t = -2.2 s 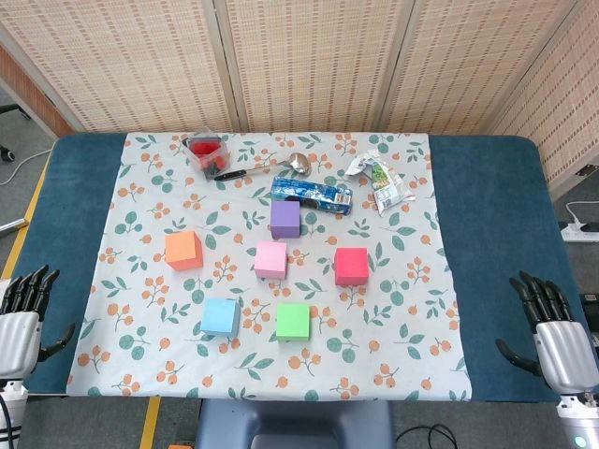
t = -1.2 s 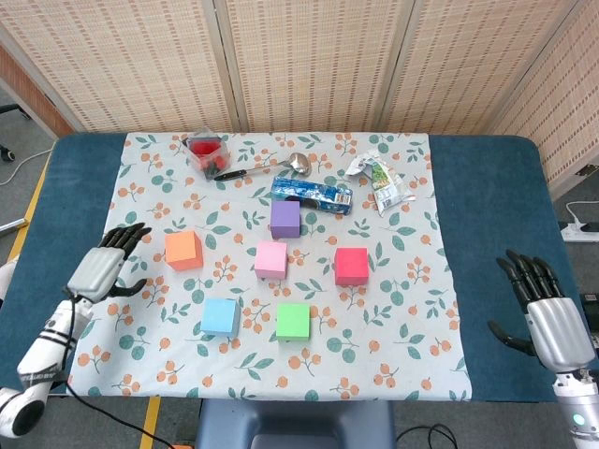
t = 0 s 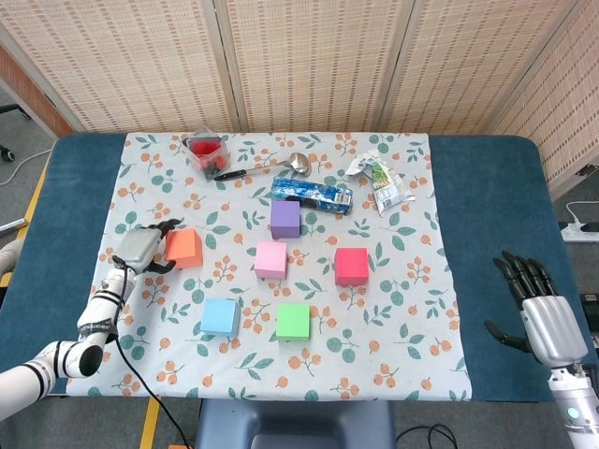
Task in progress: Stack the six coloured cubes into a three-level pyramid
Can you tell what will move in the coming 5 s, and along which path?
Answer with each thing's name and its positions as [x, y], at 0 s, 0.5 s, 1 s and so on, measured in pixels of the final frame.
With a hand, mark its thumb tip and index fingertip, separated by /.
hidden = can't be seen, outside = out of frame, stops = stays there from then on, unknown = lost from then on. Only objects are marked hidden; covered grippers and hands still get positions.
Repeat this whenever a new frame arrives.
orange cube: [183, 248] [207, 245] [230, 249] [242, 255] [243, 258] [247, 260] [249, 261] stops
pink cube: [271, 260] [271, 260] [271, 260] [276, 261] [276, 261] [278, 262] [280, 262] stops
left robot hand: [174, 263]/[181, 222] [196, 259]/[204, 225] [219, 262]/[228, 229] [234, 268]/[241, 236] [235, 271]/[243, 239] [238, 273]/[247, 241] [241, 273]/[250, 241] [243, 273]/[252, 241] [244, 274]/[254, 239] [244, 275]/[256, 236] [241, 279]/[256, 236]
right robot hand: [486, 322]/[494, 258] [486, 321]/[493, 257] [491, 324]/[501, 259] [496, 325]/[507, 260] [499, 325]/[510, 262] [501, 326]/[514, 262] [503, 326]/[515, 263] [505, 327]/[518, 264] [508, 328]/[521, 265] stops

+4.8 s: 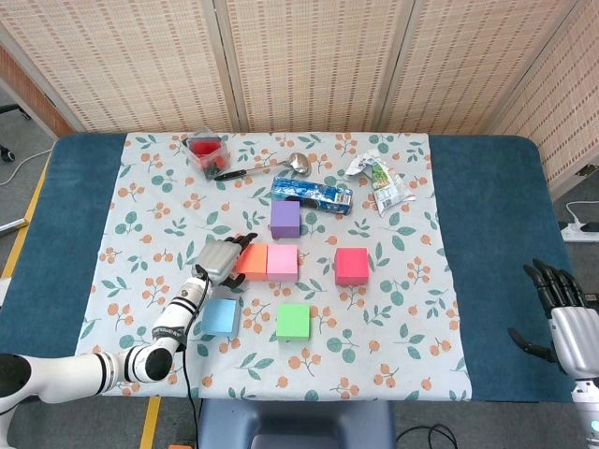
purple cube: [285, 219] [285, 219] [285, 219] [285, 219] [285, 219] [285, 219] [285, 217] [315, 210] [390, 208] [437, 232] [436, 238]
left robot hand: [243, 276]/[257, 235] [238, 283]/[253, 238] [206, 252]/[213, 199] [149, 275]/[153, 223] [133, 288]/[133, 238] [129, 293]/[128, 241] [124, 295]/[120, 243] [120, 294]/[115, 241] [120, 293]/[116, 240] [126, 295]/[124, 241] [127, 298]/[124, 244]
right robot hand: [510, 329]/[524, 266] [508, 329]/[523, 266] [475, 316]/[476, 251] [387, 278]/[368, 219] [315, 238]/[292, 188] [296, 236]/[277, 190] [289, 233]/[274, 195] [318, 224]/[307, 188] [392, 224]/[383, 183] [433, 249]/[424, 200] [405, 268]/[390, 213]

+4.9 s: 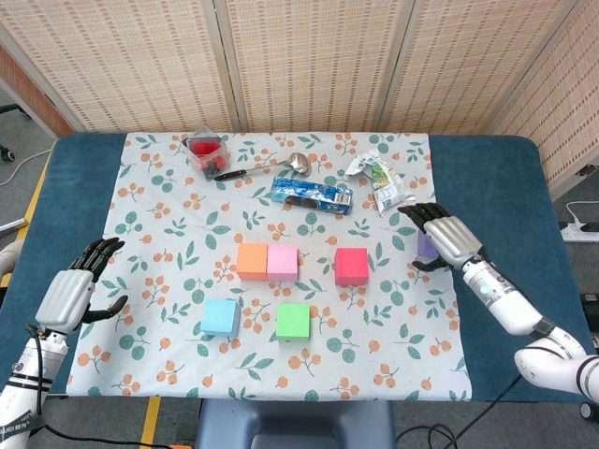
red cube: [351, 266] [351, 266] [351, 266] [351, 266] [331, 267] [316, 264] [314, 263] stops
right robot hand: [413, 263]/[399, 209] [379, 282]/[363, 229] [362, 280]/[354, 237] [358, 281]/[347, 242] [338, 282]/[328, 245] [324, 278]/[314, 243] [320, 278]/[310, 243] [320, 276]/[310, 242] [319, 277]/[309, 242] stops

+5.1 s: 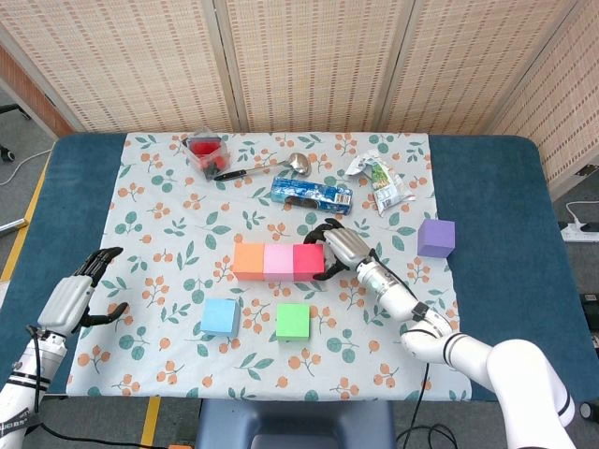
light blue cube: [220, 317] [220, 317] [220, 317] [220, 317] [220, 317] [220, 317] [220, 317] [220, 317] [219, 317] [217, 307] [224, 260]
left robot hand: [126, 304]/[123, 249] [127, 304]/[123, 249] [129, 303]/[125, 248] [129, 302]/[126, 246] [127, 302]/[123, 246] [128, 303]/[126, 248] [162, 319]/[175, 271] [199, 336]/[223, 288] [218, 338]/[240, 296] [221, 324]/[235, 292] [227, 279]/[241, 245]
right robot hand: [314, 277]/[304, 242] [315, 279]/[300, 232] [323, 280]/[307, 226] [336, 267]/[321, 212] [325, 263]/[309, 209] [324, 262]/[308, 209] [373, 256]/[360, 194] [437, 266]/[438, 198] [447, 275]/[448, 207] [449, 277]/[451, 210] [455, 276]/[461, 207]

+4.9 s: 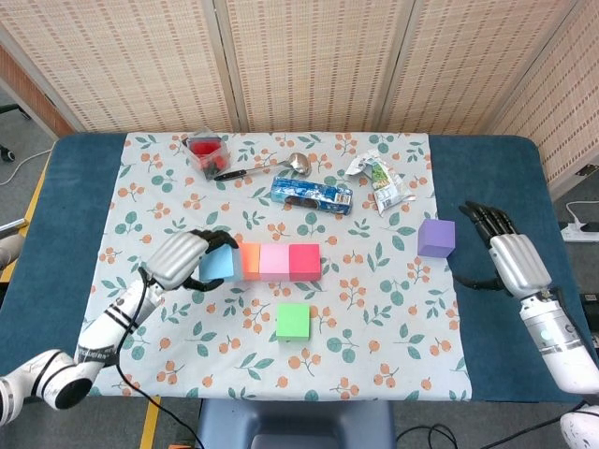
light blue cube: [220, 262] [240, 254] [253, 250] stops
left robot hand: [223, 281]/[237, 247] [243, 271]/[258, 239] [256, 266]/[272, 236] [259, 268]/[276, 239] [260, 268]/[278, 239] [260, 268]/[280, 235] stops
right robot hand: [454, 276]/[460, 207] [459, 278]/[464, 209] [461, 280]/[467, 210] [463, 280]/[470, 211] stops

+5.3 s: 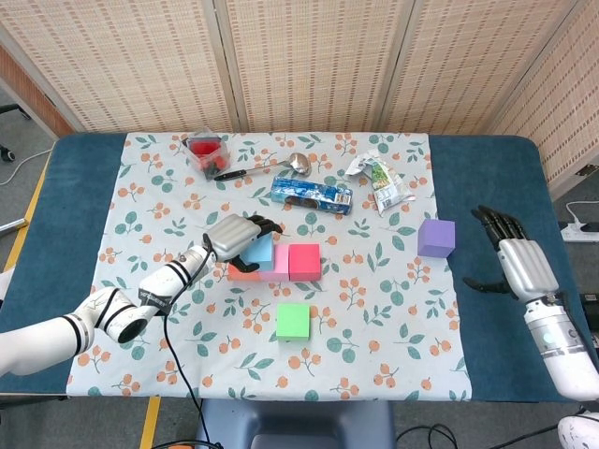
green cube: [293, 322] [293, 322] [293, 322] [293, 322] [293, 322] [293, 322] [293, 322] [293, 322] [299, 311] [309, 281] [314, 243]
left robot hand: [258, 266]/[282, 232] [259, 268]/[286, 228] [257, 268]/[286, 224] [231, 264]/[253, 216] [184, 271]/[193, 218] [171, 289]/[177, 235] [172, 295]/[177, 241] stops
right robot hand: [463, 279]/[472, 210] [465, 279]/[474, 210] [467, 280]/[475, 211] [462, 286]/[468, 217] [435, 309]/[430, 241] [381, 338]/[362, 273] [331, 348]/[310, 287] [309, 342]/[292, 289] [310, 331]/[297, 291] [320, 299]/[312, 266] [325, 257]/[316, 226]

